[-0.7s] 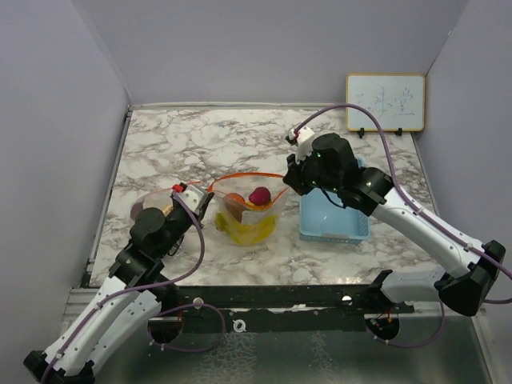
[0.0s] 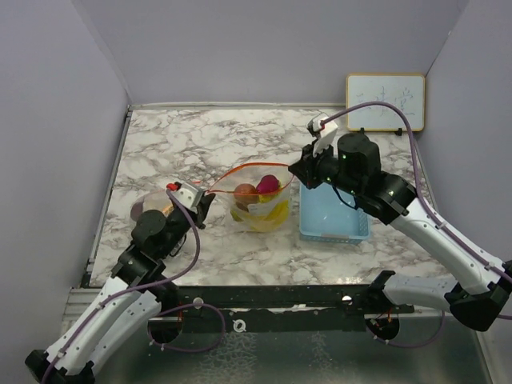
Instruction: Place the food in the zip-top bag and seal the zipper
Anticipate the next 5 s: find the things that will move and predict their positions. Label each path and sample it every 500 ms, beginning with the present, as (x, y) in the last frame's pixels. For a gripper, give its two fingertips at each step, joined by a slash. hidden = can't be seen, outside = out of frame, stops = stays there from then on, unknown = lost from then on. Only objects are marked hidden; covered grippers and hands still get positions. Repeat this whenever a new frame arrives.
clear zip-top bag with orange zipper and colorful food: (257, 196) (254, 197) (250, 198) (247, 202) (244, 206) (243, 211) (241, 215) (245, 214) (246, 216) (246, 220) (246, 222)
robot's left gripper: (212, 191)/(213, 192) (216, 185)/(217, 186) (216, 191)/(217, 191) (216, 194)/(217, 195) (215, 197)/(216, 198) (214, 197)/(215, 198) (215, 197)/(216, 197) (205, 189)/(216, 199) (213, 193)/(223, 204) (223, 199)/(223, 199) (224, 199)/(224, 199)
robot's right gripper: (289, 167)/(290, 166) (291, 162)/(292, 161) (289, 181)/(290, 180) (284, 180)/(290, 174) (236, 192)/(238, 172) (218, 205)/(215, 180) (223, 205)/(223, 200) (229, 197)/(229, 195) (230, 202)/(230, 200) (231, 204)/(231, 202) (233, 207)/(233, 197)

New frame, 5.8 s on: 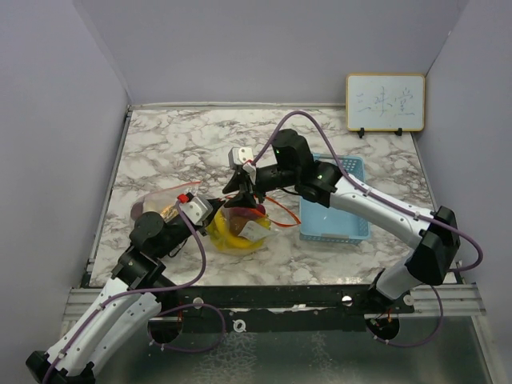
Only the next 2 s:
clear zip-top bag with orange zipper and colorful food: (244, 225) (242, 224) (239, 222) (224, 212) (217, 206)
robot's left gripper: (225, 199)/(225, 199) (224, 199)/(224, 199) (216, 196)/(216, 196) (189, 184)/(189, 184) (181, 181)/(181, 181)
robot's right gripper: (223, 206)/(222, 194) (219, 200)/(218, 198) (227, 196)/(227, 194) (253, 193)/(254, 191) (267, 186)/(269, 184)

